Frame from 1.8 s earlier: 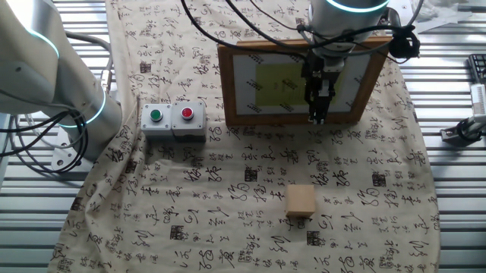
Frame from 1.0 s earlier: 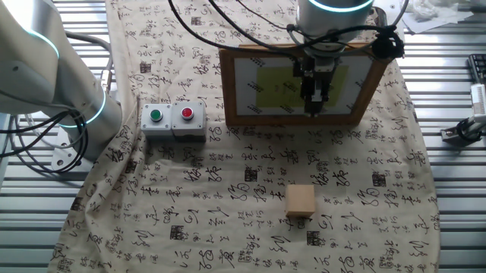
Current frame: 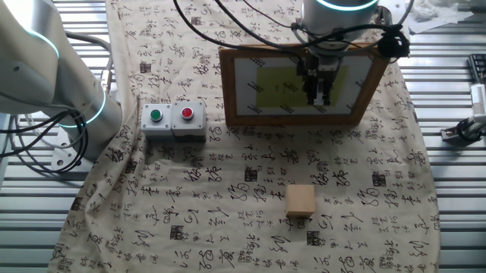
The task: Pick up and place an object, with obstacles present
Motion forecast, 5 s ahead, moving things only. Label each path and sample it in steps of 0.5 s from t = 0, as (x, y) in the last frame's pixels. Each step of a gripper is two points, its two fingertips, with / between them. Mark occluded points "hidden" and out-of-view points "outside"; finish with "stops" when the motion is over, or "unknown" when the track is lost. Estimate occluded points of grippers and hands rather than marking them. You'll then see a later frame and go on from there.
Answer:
gripper: (310, 100)/(310, 100) (311, 99)/(311, 99) (316, 97)/(316, 97) (316, 96)/(316, 96) (319, 95)/(319, 95) (317, 126)/(317, 126) (295, 161)/(295, 161) (301, 182)/(301, 182) (299, 184)/(299, 184) (308, 191)/(308, 191) (307, 192)/(307, 192)

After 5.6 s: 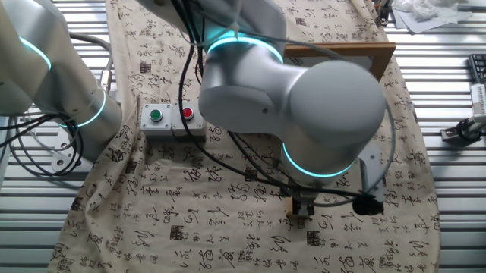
gripper: (298, 194)/(298, 194) (298, 196)/(298, 196) (297, 196)/(298, 199) (296, 188)/(298, 207) (297, 183)/(300, 214) (298, 184)/(300, 217) (298, 186)/(300, 214) (298, 186)/(300, 214) (298, 186)/(300, 214) (298, 186)/(300, 214) (304, 187)/(305, 212)

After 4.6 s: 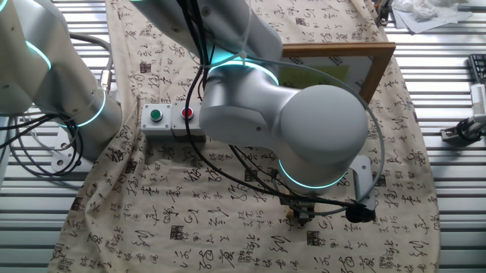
wooden cube: (300, 201) (311, 197) (321, 187) (332, 154) (343, 115) (340, 69) (334, 21) (327, 0) (325, 1) (326, 5) (326, 17)
gripper: (298, 186)/(300, 214) (308, 185)/(310, 210) (320, 172)/(323, 199) (330, 151)/(336, 180) (344, 105)/(352, 135) (342, 48)/(350, 75) (332, 1)/(337, 24) outside outside outside/(325, 16) (323, 2)/(326, 21)

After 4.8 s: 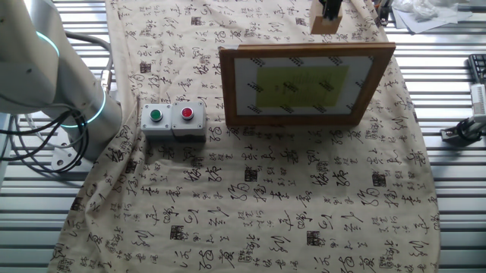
wooden cube: (326, 17) (326, 17) (325, 17) (326, 17) (320, 16) (305, 24) (291, 37) (290, 42) stops
gripper: (323, 3)/(325, 22) (323, 3)/(325, 22) (322, 3)/(327, 22) (321, 3)/(328, 21) (317, 1)/(324, 19) (294, 13)/(298, 30) (285, 24)/(289, 41) (286, 32)/(290, 49) stops

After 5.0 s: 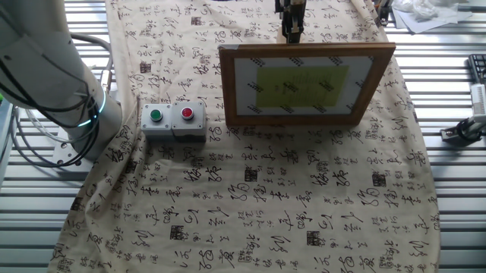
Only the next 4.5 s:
gripper: (287, 32)/(290, 49) (287, 33)/(290, 49) (287, 33)/(290, 49) (287, 33)/(290, 49) (286, 33)/(290, 49) (287, 31)/(291, 48) (291, 20)/(295, 37) (292, 11)/(297, 29) stops

